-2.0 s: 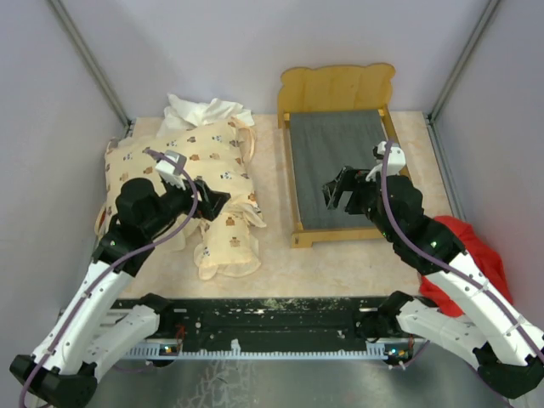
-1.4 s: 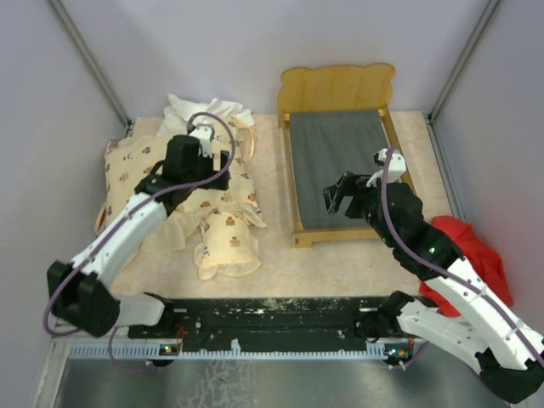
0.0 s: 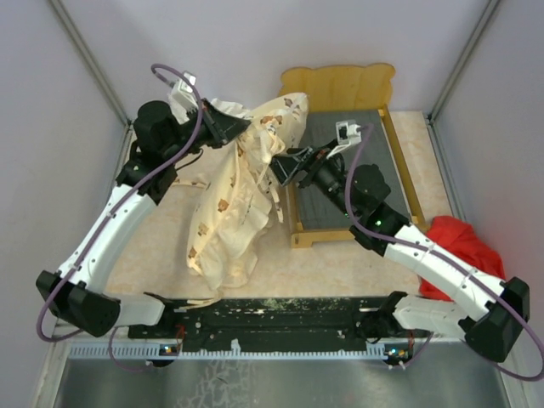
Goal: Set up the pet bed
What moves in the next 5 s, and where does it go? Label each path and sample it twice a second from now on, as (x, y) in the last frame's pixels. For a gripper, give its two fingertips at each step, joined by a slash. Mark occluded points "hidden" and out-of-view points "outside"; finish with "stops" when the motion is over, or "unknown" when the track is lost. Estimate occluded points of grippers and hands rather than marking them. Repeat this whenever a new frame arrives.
large cream animal-print cushion: (242, 187) (252, 192) (284, 189) (297, 182) (340, 152) (348, 154) (352, 157) (353, 158) (353, 158) (333, 159) (319, 156)
wooden pet bed frame: (343, 160) (343, 160) (343, 160) (343, 160) (343, 160) (343, 160) (343, 160) (343, 160) (343, 160) (325, 162) (310, 159)
robot's left gripper: (250, 123)/(250, 123) (243, 125)/(258, 125) (253, 164)/(271, 167) (270, 159)/(270, 159) (307, 162)/(307, 162) (332, 158)/(334, 158) (278, 129)/(290, 129) (284, 151)/(292, 150) (289, 163)/(295, 162) (274, 179)/(280, 178) (262, 186)/(272, 184)
robot's right gripper: (265, 155)/(287, 149) (304, 143)/(304, 143) (349, 148)/(349, 148) (366, 138)/(366, 138) (414, 82)/(414, 82) (405, 98)/(405, 98) (406, 104)/(428, 115) (378, 185)/(390, 204) (371, 219)/(377, 235) (376, 232)/(377, 234) (380, 199)/(382, 201)

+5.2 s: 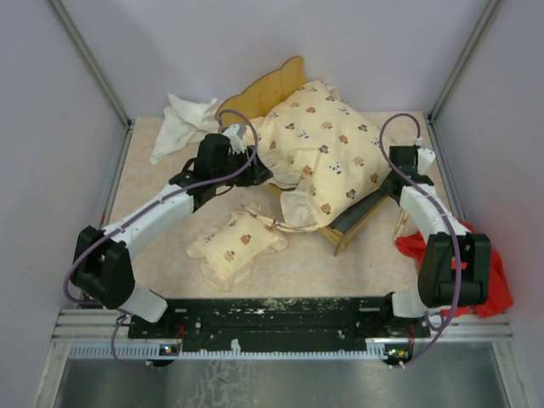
large cream animal-print cushion: (320, 153) (322, 152) (319, 154) (312, 158) (304, 161) (307, 162) (311, 163) (312, 163) (318, 158) (325, 153) (325, 153)
wooden pet bed frame: (309, 156) (313, 155) (311, 157) (306, 161) (300, 166) (304, 167) stops
robot's left gripper: (262, 176)/(273, 175) (245, 180)/(259, 181) (223, 107)/(243, 111) (235, 129)/(235, 129) (216, 160)/(216, 160) (221, 162)/(227, 162) (216, 161)/(230, 161) (213, 184)/(226, 187) (237, 200)/(245, 203) (256, 192)/(261, 194) (262, 193)/(262, 193)
robot's right gripper: (389, 189)/(392, 190) (406, 180)/(408, 181) (398, 186)/(400, 187) (399, 185)/(401, 186) (388, 170)/(390, 170) (387, 138)/(405, 143) (296, 174)/(312, 173) (271, 196)/(282, 196) (301, 153)/(301, 153) (325, 140)/(325, 140) (327, 138)/(327, 138)

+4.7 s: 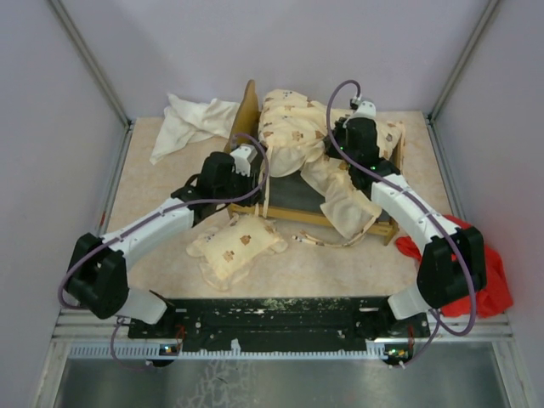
small cream animal-print pillow: (236, 247) (236, 247) (236, 247) (236, 247) (236, 247) (234, 246) (228, 244) (214, 239) (210, 239) stops
robot's left gripper: (259, 194)/(264, 195) (260, 176)/(260, 176) (258, 161)/(258, 161) (259, 182)/(259, 182) (253, 193)/(259, 195) (254, 227)/(261, 229) (231, 244)/(233, 243) (180, 239)/(186, 235) (220, 208)/(230, 205) (257, 194)/(264, 197) (255, 185)/(261, 187)

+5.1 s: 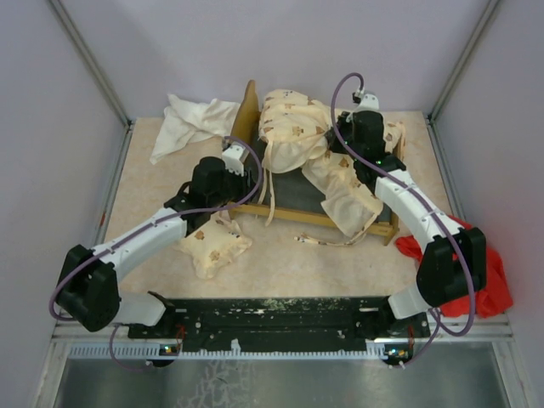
large cream animal-print cushion: (326, 150) (326, 150) (326, 150) (326, 150) (326, 152) (321, 157) (316, 160) stops
robot's left gripper: (255, 186)/(261, 188) (257, 216)/(265, 219) (254, 218)/(264, 222) (252, 214)/(260, 217) (249, 219)/(249, 219) (238, 235)/(238, 235) (232, 246)/(232, 246) (238, 252)/(238, 252) stops
robot's right gripper: (328, 133)/(328, 133) (327, 134)/(328, 134) (328, 134)/(328, 134) (329, 134)/(329, 134) (328, 137)/(328, 137) (314, 153)/(314, 153) (309, 173)/(321, 171) (273, 208)/(283, 203) (260, 216)/(272, 211) (270, 212)/(270, 212) (241, 191)/(241, 191)

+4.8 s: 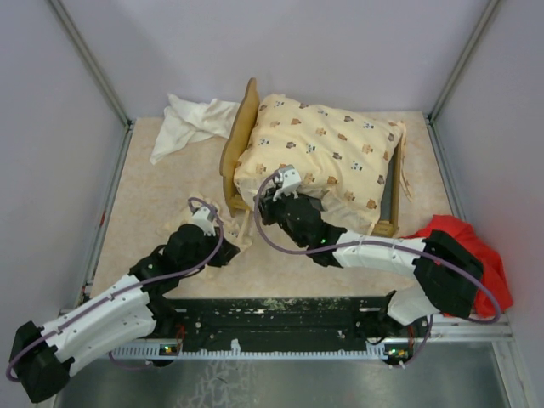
robot's left gripper: (239, 250)/(239, 250) (242, 249)/(242, 249) (242, 238)/(242, 238) (233, 224)/(233, 224) (235, 225)/(235, 225) (236, 225)/(236, 225) (232, 227)/(232, 227) (230, 232)/(230, 232) (232, 229)/(232, 229) stops
robot's right gripper: (255, 197)/(255, 197) (232, 203)/(232, 203) (240, 216)/(241, 216) (253, 225)/(259, 213) (248, 242)/(243, 233) (238, 239)/(232, 232) (242, 240)/(242, 240) (241, 222)/(241, 222) (236, 245)/(236, 238) (226, 250)/(224, 242) (221, 248)/(219, 241)

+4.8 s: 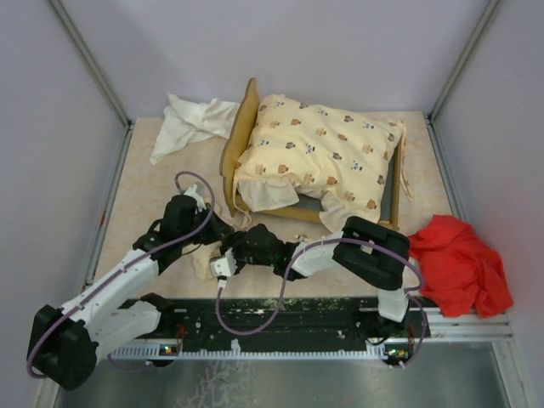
robot's left gripper: (233, 229)/(233, 229) (228, 223)/(228, 223) (224, 237)/(224, 237) (218, 239)/(218, 239) (217, 234)/(226, 231) (225, 212)/(233, 210) (228, 211)/(234, 210) (238, 208)/(243, 207) (240, 205)/(240, 205) (235, 207)/(235, 207) (233, 209)/(233, 209)
robot's right gripper: (221, 248)/(219, 240) (226, 247)/(226, 247) (245, 211)/(245, 211) (268, 194)/(268, 194) (259, 217)/(259, 216) (251, 214)/(251, 214) (251, 213)/(251, 213) (249, 214)/(249, 214) (248, 213)/(248, 213) (245, 206)/(245, 206) (239, 206)/(239, 206)

